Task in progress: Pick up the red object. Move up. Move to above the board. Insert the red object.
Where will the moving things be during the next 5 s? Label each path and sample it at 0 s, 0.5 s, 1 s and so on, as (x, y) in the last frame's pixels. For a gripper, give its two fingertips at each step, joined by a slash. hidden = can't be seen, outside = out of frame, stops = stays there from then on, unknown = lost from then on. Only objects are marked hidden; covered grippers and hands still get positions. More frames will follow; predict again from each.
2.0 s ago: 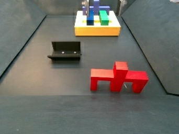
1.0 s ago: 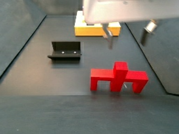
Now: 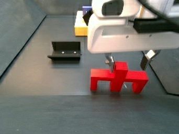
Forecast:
red three-legged block: (119, 77) (119, 77) (120, 76) (123, 74) (125, 72) (127, 67) (130, 57) (147, 4) (131, 0) (119, 0) hidden
gripper: (111, 70)/(141, 68) (112, 74)/(142, 73) (117, 73)/(136, 73) (119, 71)/(132, 70) (119, 69)/(132, 68) (119, 66)/(132, 66) (123, 51)/(138, 50) outside outside outside outside

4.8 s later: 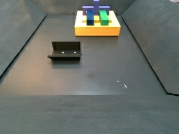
red three-legged block: hidden hidden hidden (97, 1) (97, 4) (97, 5) (98, 6) (98, 9) (97, 11) (97, 12) (97, 13)
gripper: outside outside outside outside outside (92, 0)/(100, 0) outside (94, 4)/(101, 3) (93, 6)/(101, 6) (92, 8)/(100, 7) (93, 8)/(100, 8)

